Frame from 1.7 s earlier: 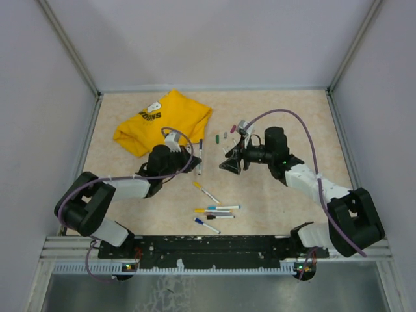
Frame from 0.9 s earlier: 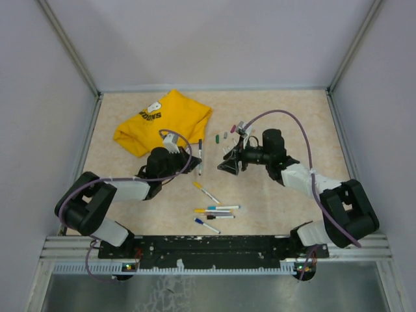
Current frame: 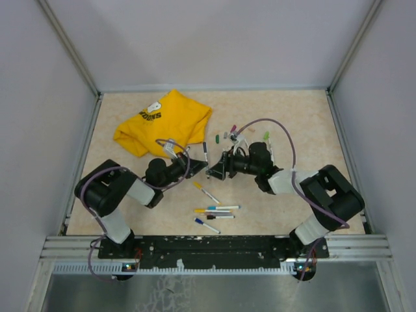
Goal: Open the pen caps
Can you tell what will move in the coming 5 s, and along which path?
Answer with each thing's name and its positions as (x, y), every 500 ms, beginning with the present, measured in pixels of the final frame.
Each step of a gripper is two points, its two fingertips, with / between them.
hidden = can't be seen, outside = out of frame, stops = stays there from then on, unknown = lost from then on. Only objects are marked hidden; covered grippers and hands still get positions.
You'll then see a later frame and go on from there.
white marker with dark blue tip: (207, 162) (208, 162) (211, 161) (219, 153) (220, 154) (219, 158) stops
dark blue pen cap: (205, 147) (205, 147) (207, 145) (213, 138) (213, 140) (211, 144) stops
robot's left gripper: (207, 163)/(207, 163) (212, 164)/(212, 164) (207, 164)/(210, 164) (197, 156)/(206, 163) (191, 155)/(201, 163) (187, 154)/(197, 163) (188, 155)/(197, 165) (188, 155)/(197, 166) (189, 153)/(197, 165) (192, 154)/(197, 166) (198, 144)/(202, 148)
robot's right gripper: (206, 171)/(213, 167) (209, 172)/(211, 171) (210, 169)/(210, 168) (219, 160)/(219, 159) (219, 164)/(220, 164) (220, 167)/(220, 166) stops

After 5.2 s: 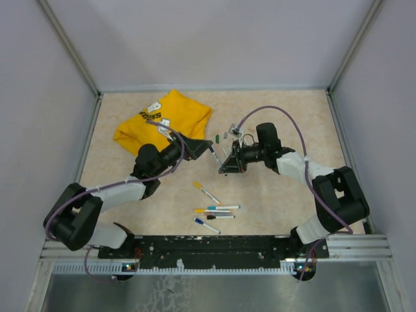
dark blue pen cap: (211, 148) (211, 148) (212, 149) (214, 150) (218, 152) (219, 152) (217, 150) (213, 146) (204, 138) (176, 122) (177, 152)
robot's left gripper: (203, 140)/(211, 141) (205, 142)/(215, 140) (212, 145)/(214, 144) (216, 146)/(216, 146) (219, 146)/(221, 146) (216, 147)/(222, 148) (218, 148)/(222, 148) (220, 147)/(221, 147) (205, 129)/(205, 129) (175, 111)/(175, 111) (176, 144)/(176, 144)

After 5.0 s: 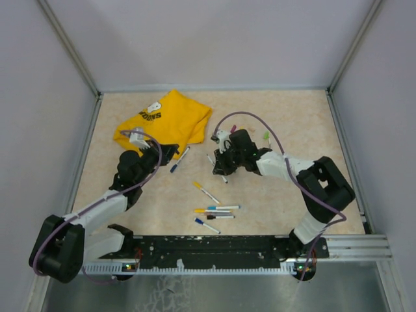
white marker with dark blue tip: (217, 168) (224, 161) stops
dark blue pen cap: (177, 151) (177, 158) (178, 160) (178, 160) (179, 160) (184, 160) (192, 157) (197, 153) (200, 148) (204, 145) (207, 142)
robot's left gripper: (177, 145)/(177, 145) (178, 151)/(178, 151) (178, 153)/(178, 153) (178, 153)/(178, 153) (179, 154)/(179, 154) (182, 156)/(182, 156) (194, 152)/(194, 152) (200, 147)/(200, 147) (202, 143)/(202, 143) (205, 140)/(205, 140) (210, 140)/(210, 140)
robot's right gripper: (215, 171)/(216, 170) (224, 163)/(225, 163) (224, 163)/(226, 163) (223, 164)/(226, 163) (222, 164)/(226, 162) (220, 156)/(224, 154) (226, 152)/(229, 149) (228, 154)/(231, 150) stops

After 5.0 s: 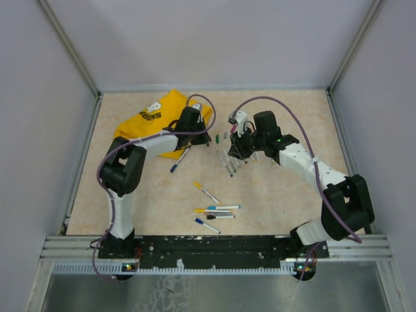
robot's left gripper: (210, 140)/(210, 140) (208, 142)/(211, 142) (203, 140)/(208, 140) (197, 143)/(204, 144) (191, 156)/(202, 162) (186, 160)/(198, 168) (181, 157)/(194, 165) (167, 156)/(183, 160) (158, 159)/(176, 161) (157, 157)/(176, 159) (156, 157)/(175, 158)
robot's right gripper: (229, 153)/(232, 150) (229, 153)/(232, 150) (229, 153)/(232, 150) (227, 156)/(229, 153) (224, 163)/(225, 158) (222, 171)/(223, 166) (216, 187)/(216, 181) (209, 194)/(208, 188) (209, 195)/(209, 189) (209, 197)/(209, 191) (205, 196)/(205, 193)

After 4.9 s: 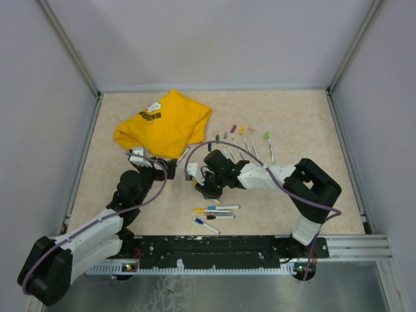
white marker with yellow tip: (207, 193) (210, 189) (212, 187) (212, 186) (212, 185) (213, 184) (213, 181) stops
robot's left gripper: (156, 157)/(175, 158) (155, 157)/(174, 159) (155, 157)/(174, 158) (155, 158)/(174, 159) (155, 158)/(174, 159) (155, 157)/(174, 158) (155, 157)/(174, 158) (155, 157)/(174, 158) (155, 157)/(174, 158) (163, 160)/(179, 162) (163, 162)/(180, 164)
robot's right gripper: (205, 197)/(205, 193) (207, 194)/(207, 191) (208, 190)/(209, 189) (210, 187)/(210, 187) (211, 187)/(211, 185) (212, 185)/(212, 185) (213, 184)/(214, 183) (213, 184)/(214, 182) (214, 183)/(214, 183) (213, 181)/(213, 180) (216, 183)/(219, 172)

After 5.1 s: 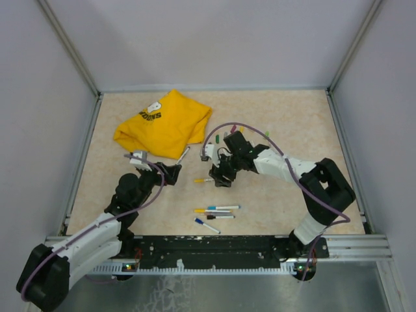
white marker with yellow tip: (213, 180) (213, 180) (213, 180) (212, 180) (211, 180) (209, 175) (209, 173) (208, 171) (207, 170) (207, 167) (208, 164)
yellow pen cap: (199, 181) (199, 181) (199, 181) (199, 180) (197, 178) (196, 171) (195, 168) (194, 166) (193, 164) hidden hidden
robot's left gripper: (163, 163)/(180, 165) (164, 165)/(181, 166) (165, 164)/(181, 166) (165, 164)/(181, 166) (165, 164)/(181, 166) (177, 165)/(188, 168) (182, 163)/(191, 167) (189, 160)/(196, 163) (193, 158)/(197, 158) (197, 158)/(198, 157) (203, 156)/(203, 157)
robot's right gripper: (216, 185)/(218, 173) (213, 177)/(213, 166) (215, 180)/(216, 171) (215, 182)/(216, 177) (214, 181)/(214, 180) (212, 173)/(212, 172) (210, 171)/(211, 170) (209, 170)/(209, 169) (208, 170)/(209, 169) (208, 170)/(209, 169) (207, 174)/(207, 172)

